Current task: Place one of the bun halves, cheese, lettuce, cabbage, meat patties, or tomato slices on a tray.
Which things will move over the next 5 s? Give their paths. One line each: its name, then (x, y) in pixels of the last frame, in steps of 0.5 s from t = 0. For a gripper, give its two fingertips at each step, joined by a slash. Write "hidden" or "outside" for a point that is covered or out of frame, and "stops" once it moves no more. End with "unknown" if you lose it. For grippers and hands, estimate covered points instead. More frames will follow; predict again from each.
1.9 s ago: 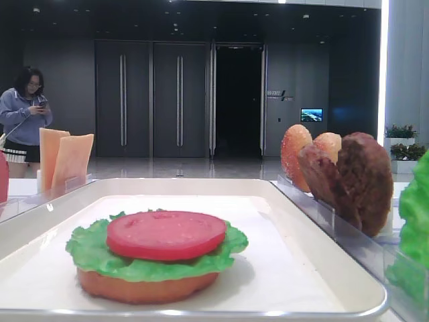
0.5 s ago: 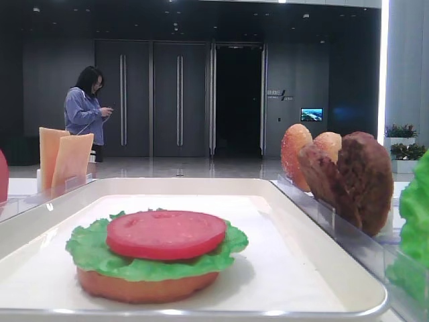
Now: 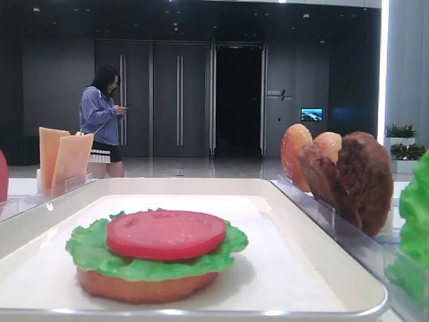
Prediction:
brown meat patty: (330, 188) (330, 188) (330, 188) (330, 188) (330, 188) (330, 188) (333, 188) (335, 188) (338, 187) (348, 185) (321, 144)
robot's right gripper: outside outside (397, 0)/outside outside/(390, 5) (294, 69)/(353, 73) (270, 103)/(326, 108) (268, 130)/(324, 134) (267, 151)/(321, 153) (299, 161)/(340, 158) (321, 159)/(336, 158) (295, 119)/(310, 119)

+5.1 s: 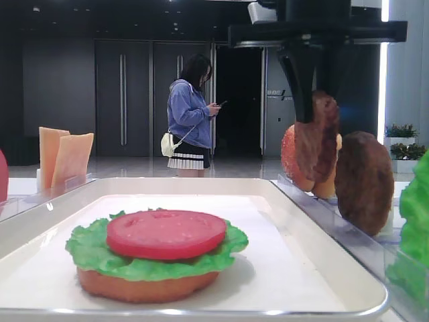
brown meat patty: (316, 137) (322, 66) (254, 61) (192, 90) (164, 130) (145, 162) (136, 179) (138, 184) (143, 194) (153, 206) (158, 214)
robot's right gripper: (291, 110)/(305, 109) (297, 36)/(313, 38) (218, 15)/(233, 27) (181, 34)/(195, 48) (134, 111)/(150, 125) (124, 120)/(139, 134) (123, 126)/(138, 140) (118, 122)/(142, 143) (119, 126)/(157, 156) (107, 118)/(175, 170) (148, 117)/(220, 153)

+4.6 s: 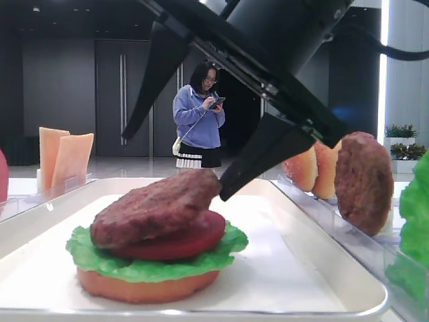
brown meat patty: (156, 209) (159, 217) (161, 221) stops
robot's right gripper: (113, 120)/(184, 168) (152, 101)/(223, 135) (185, 57)/(251, 82) (264, 41)/(324, 60) (380, 32)/outside outside outside outside stops

